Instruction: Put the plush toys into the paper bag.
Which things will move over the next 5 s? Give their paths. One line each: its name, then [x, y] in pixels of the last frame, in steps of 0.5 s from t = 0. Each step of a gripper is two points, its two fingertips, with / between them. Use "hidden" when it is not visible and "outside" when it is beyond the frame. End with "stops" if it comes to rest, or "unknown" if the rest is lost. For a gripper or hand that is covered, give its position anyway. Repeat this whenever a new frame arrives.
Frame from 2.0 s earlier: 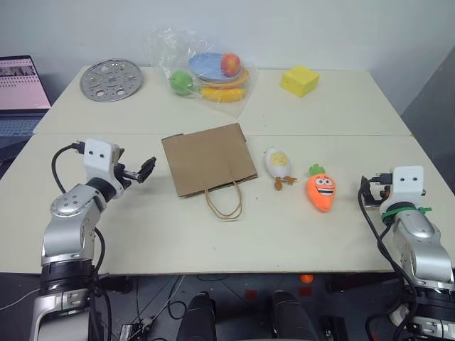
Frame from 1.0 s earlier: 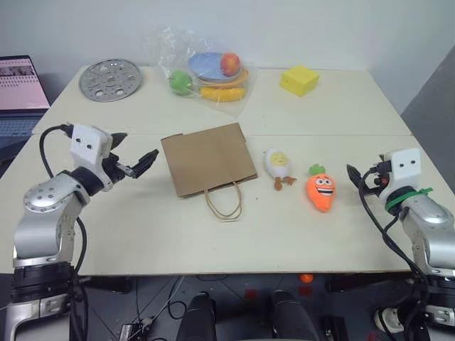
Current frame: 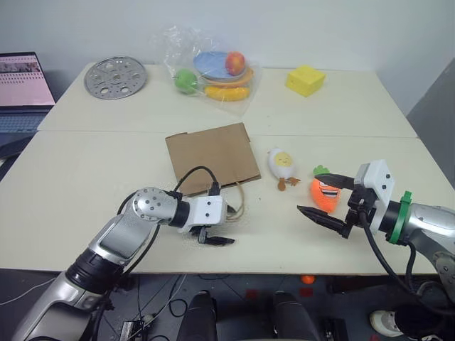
brown paper bag: [213, 160] [214, 158] [212, 152] [210, 151] [203, 152] [198, 147] [203, 151] [205, 146] stops
orange carrot plush: [325, 190] [325, 190] [322, 189] [321, 189] [318, 188] [318, 188] [318, 188] [319, 187] [321, 183] [323, 180] [245, 164]
left gripper: [236, 212]/[235, 241] [240, 214]/[240, 218] [228, 158]/[228, 161] [223, 138]/[223, 140] [207, 106]/[208, 109] [180, 51]/[182, 54] [202, 88]/[202, 90] [209, 104]/[209, 106] [207, 104]/[208, 106] [206, 103]/[206, 106] [210, 104]/[210, 106]
right gripper: [297, 207]/[314, 176] [296, 203]/[316, 173] [263, 189]/[278, 170] [231, 165]/[233, 162] [217, 176]/[220, 173] [221, 178]/[223, 176] [246, 164]/[249, 161] [281, 152]/[285, 149] [302, 172]/[309, 168] [323, 192]/[333, 188] [252, 176]/[258, 171]

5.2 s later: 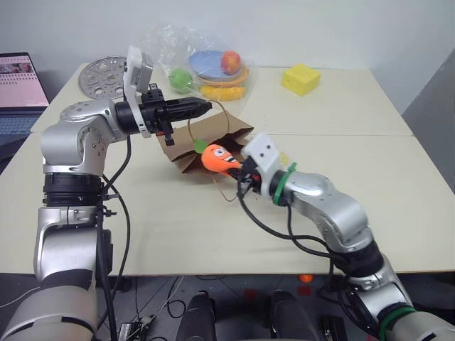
brown paper bag: [206, 143] [205, 142] [201, 143] [198, 147] stops
orange carrot plush: [218, 158] [214, 155] [201, 149] [198, 154] [199, 156] stops
white and yellow egg plush: [278, 167] [277, 167] [276, 166] [274, 166] [274, 166] [268, 167] [251, 168] [232, 160] [214, 151] [218, 153] [219, 154]
left gripper: [211, 104]/[212, 107] [216, 108]/[216, 111] [220, 111]/[220, 114] [221, 111]/[221, 114] [218, 112]/[218, 115] [216, 112]/[216, 115] [215, 112]/[215, 115] [215, 112]/[215, 115] [218, 115]/[218, 118] stops
right gripper: [228, 171]/[233, 166] [220, 161]/[225, 156] [206, 155]/[212, 148] [207, 168]/[224, 150] [239, 177]/[260, 165] [259, 183]/[279, 175] [255, 182]/[265, 175] [239, 171]/[243, 166] [219, 162]/[225, 153] [226, 174]/[240, 160] [229, 191]/[246, 178]

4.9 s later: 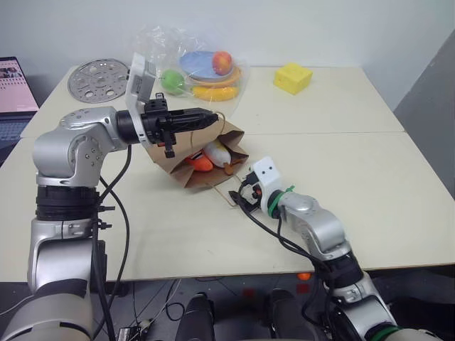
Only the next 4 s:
brown paper bag: [197, 150] [199, 150] [214, 151] [233, 152] [237, 154] [240, 154] [242, 156] [248, 158] [254, 158]
orange carrot plush: [197, 158] [196, 157] [208, 157] [223, 158] [234, 158] hidden hidden hidden hidden
left gripper: [218, 116]/[218, 119] [215, 117]/[215, 119] [216, 110]/[216, 113] [219, 104]/[219, 107] [192, 119]/[198, 135] [186, 127]/[199, 152] [206, 133]/[215, 149] [217, 142]/[219, 145] [220, 140]/[222, 143]
right gripper: [229, 192]/[248, 177] [233, 182]/[240, 176] [239, 157]/[241, 154] [252, 136]/[254, 133] [262, 142]/[277, 132] [272, 147]/[292, 127] [291, 149]/[308, 124] [317, 153]/[331, 127] [341, 163]/[351, 134]

